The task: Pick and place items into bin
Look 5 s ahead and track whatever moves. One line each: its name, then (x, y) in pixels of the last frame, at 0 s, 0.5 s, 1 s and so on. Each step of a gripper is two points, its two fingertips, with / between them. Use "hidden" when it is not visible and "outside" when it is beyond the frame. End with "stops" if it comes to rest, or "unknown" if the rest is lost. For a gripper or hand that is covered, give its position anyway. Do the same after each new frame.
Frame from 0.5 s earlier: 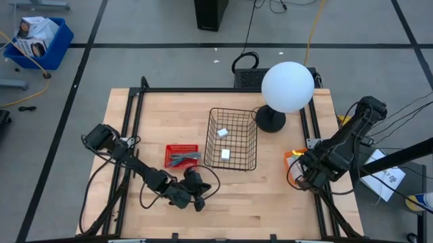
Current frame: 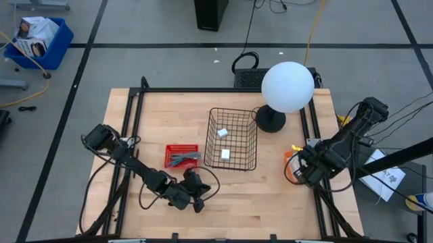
robot's left gripper: (211, 187)/(211, 189) (211, 187)/(211, 189) (212, 192)/(212, 193) (195, 173)/(196, 174) (190, 176)/(190, 178) (173, 169)/(173, 170) (169, 164)/(168, 165) stops
robot's right gripper: (306, 171)/(314, 166) (300, 158)/(310, 152) (265, 184)/(264, 170) (267, 196)/(261, 182) (284, 188)/(275, 176) (287, 179)/(278, 167) (285, 179)/(277, 167) (279, 171)/(274, 159) stops

